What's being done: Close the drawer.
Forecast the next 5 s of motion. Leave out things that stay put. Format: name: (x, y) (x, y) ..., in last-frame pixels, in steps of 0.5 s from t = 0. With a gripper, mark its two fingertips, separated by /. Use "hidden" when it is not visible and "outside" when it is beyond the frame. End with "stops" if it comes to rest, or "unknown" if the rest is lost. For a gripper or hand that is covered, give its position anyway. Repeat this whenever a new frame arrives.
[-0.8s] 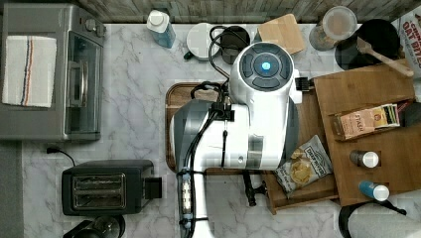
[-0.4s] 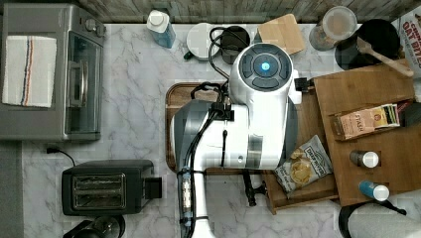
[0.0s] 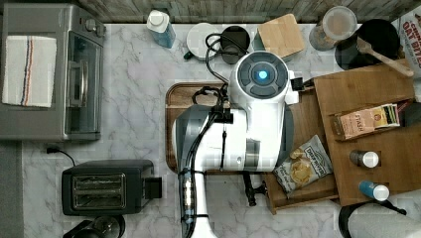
wooden drawer with black handle: (295, 149) (295, 149) (295, 149) (295, 149) (295, 149) (309, 146) (324, 143) (338, 140) (345, 139) (349, 138) (353, 137)
gripper: (245, 108)/(240, 105) (231, 119)/(225, 116) (212, 127)/(206, 127) (212, 147)/(207, 148) (214, 160)/(210, 161) (224, 161)/(220, 163) (257, 160)/(252, 162) (284, 152)/(279, 153) (304, 146)/(299, 148) (304, 140)/(299, 142) (304, 140)/(299, 142)

